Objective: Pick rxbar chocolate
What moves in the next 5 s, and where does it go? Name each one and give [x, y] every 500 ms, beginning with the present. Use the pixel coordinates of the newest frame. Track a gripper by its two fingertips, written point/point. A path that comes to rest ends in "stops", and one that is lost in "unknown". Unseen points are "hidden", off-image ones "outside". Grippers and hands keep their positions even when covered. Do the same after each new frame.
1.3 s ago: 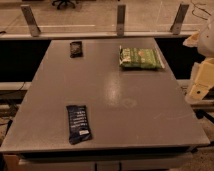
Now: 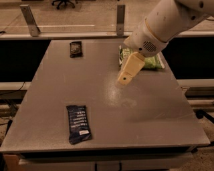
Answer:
small black chocolate rxbar: [76, 49] [76, 49] [76, 49] [76, 49] [76, 49] [76, 49] [76, 49] [76, 49] [76, 48] [76, 47] [75, 44]
robot gripper: [119, 85]/[125, 42] [107, 76]/[118, 35] [92, 69]/[108, 33] [78, 65]/[97, 35] [68, 64]/[87, 38] [69, 61]/[87, 39] [69, 58]/[86, 39] [70, 56]/[85, 40] [72, 52]/[82, 42] [74, 48]/[78, 43] [74, 41]/[75, 39]

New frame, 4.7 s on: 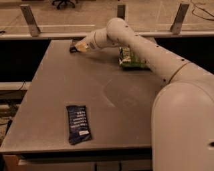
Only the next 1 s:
robot gripper: [75, 46]/[77, 44] [73, 39]/[74, 37] [72, 33]/[72, 31]

